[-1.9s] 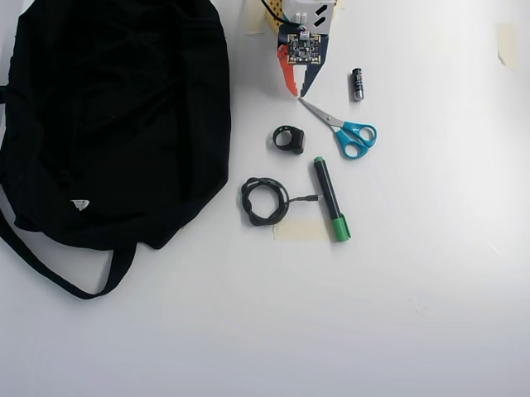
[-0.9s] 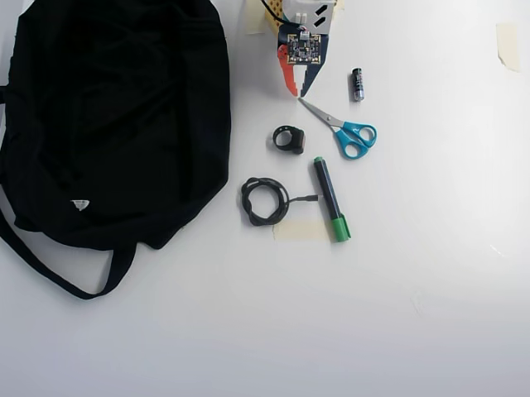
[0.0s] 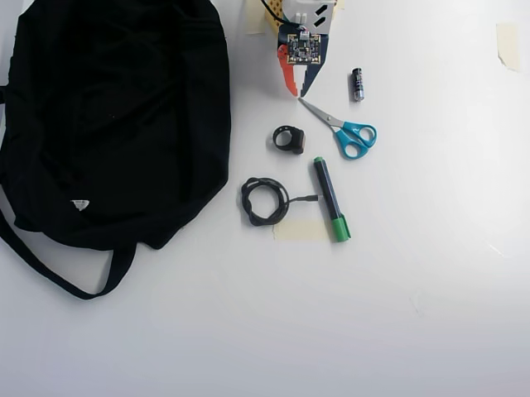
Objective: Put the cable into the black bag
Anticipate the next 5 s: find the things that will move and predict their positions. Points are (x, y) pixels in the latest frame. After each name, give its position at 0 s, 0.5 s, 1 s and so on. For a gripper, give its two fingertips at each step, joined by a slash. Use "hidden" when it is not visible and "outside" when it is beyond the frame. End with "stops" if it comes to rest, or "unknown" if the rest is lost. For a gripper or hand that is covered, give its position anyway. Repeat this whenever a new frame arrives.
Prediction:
gripper: (300, 96)/(300, 96) (300, 97)/(300, 97) (303, 108)/(302, 108) (335, 129)/(335, 129) (346, 177)/(346, 177) (337, 233)/(337, 233) (336, 241)/(336, 241) (334, 242)/(334, 242) (338, 241)/(338, 241) (300, 214)/(300, 214) (293, 171)/(293, 172)

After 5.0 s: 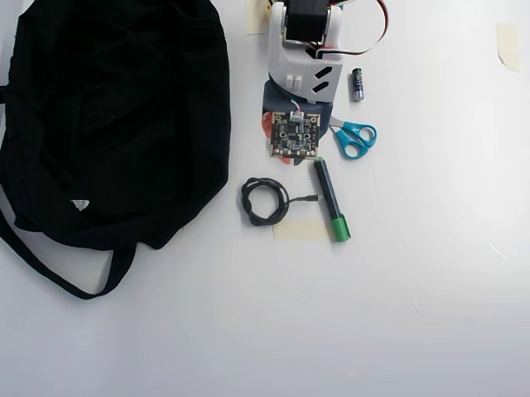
gripper: (293, 171)/(293, 172) (295, 153)/(295, 153) (294, 156)/(285, 159) (292, 169)/(273, 177) (288, 188)/(267, 196) (276, 195)/(255, 203) (270, 202)/(249, 209) (265, 202)/(245, 209) (263, 207)/(243, 213) (263, 207)/(243, 213) (263, 207)/(256, 209)

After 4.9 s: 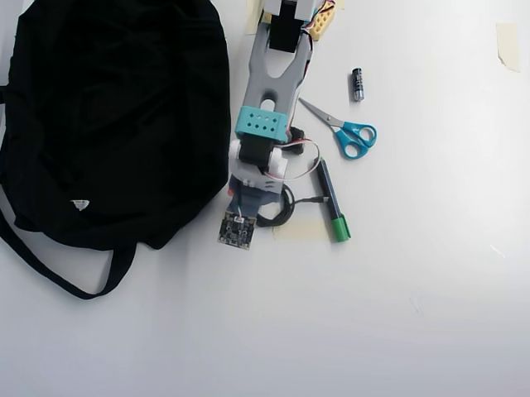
coiled black cable: (278, 203) (283, 211) (283, 210) (302, 210) (315, 194) (299, 166) (264, 132) (221, 102) (147, 89) (133, 88) (133, 89)
gripper: (263, 207)/(255, 209) (262, 207)/(261, 207) (264, 206)/(262, 207) (275, 201)/(274, 201) (284, 194)/(283, 194) (292, 157)/(291, 158) (270, 117)/(269, 117) (189, 81)/(188, 81) (124, 73)/(124, 72) (151, 90)/(118, 74) (296, 110)/(296, 110)

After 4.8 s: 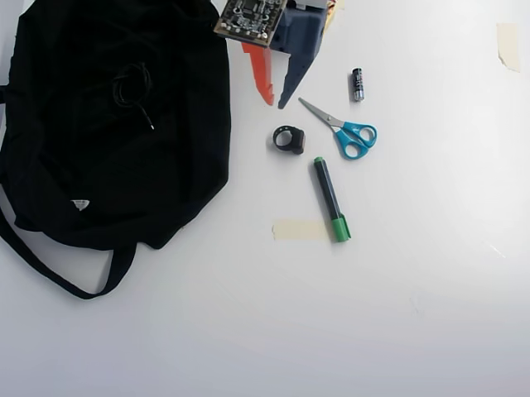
gripper: (281, 115)/(279, 115) (297, 110)/(297, 110) (308, 96)/(307, 96) (316, 96)/(315, 96) (312, 99)/(312, 99) (311, 95)/(311, 95) stops

